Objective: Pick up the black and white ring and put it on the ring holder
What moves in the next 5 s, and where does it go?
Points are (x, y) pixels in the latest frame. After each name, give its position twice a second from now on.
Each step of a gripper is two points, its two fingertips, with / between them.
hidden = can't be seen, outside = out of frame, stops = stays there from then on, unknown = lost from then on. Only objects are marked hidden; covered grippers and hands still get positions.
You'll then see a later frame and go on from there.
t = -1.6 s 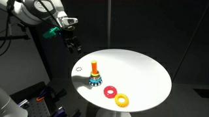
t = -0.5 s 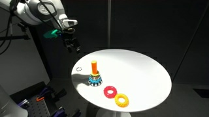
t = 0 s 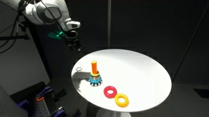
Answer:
gripper: (79, 54)/(73, 52) (78, 59)/(71, 56) (76, 62)/(70, 60) (76, 63)/(70, 60) (76, 65)/(69, 62) (78, 65)/(71, 63) (80, 66)/(73, 64) (81, 68)/(74, 66) (82, 69)/(75, 67) (82, 70)/(75, 69) (82, 70)/(77, 69)

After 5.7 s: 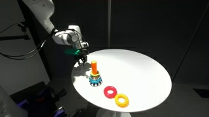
small black and white ring: (81, 65) (83, 61) (84, 58) (86, 56) (89, 57) (92, 59) (93, 61) (94, 64) (95, 71) (95, 72) (95, 72)
gripper: (85, 66)/(80, 65) (86, 62)/(81, 61) (87, 59)/(82, 58) (88, 57)/(83, 56) (91, 59)/(86, 57) (94, 61)/(89, 59) (95, 63)/(91, 61) (95, 65)/(91, 63) (96, 66)/(89, 62) (92, 66)/(86, 61) (87, 61)/(80, 57)

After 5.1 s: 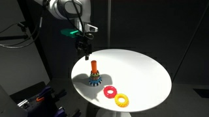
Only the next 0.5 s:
gripper: (87, 61)/(79, 57) (84, 53)/(76, 50)

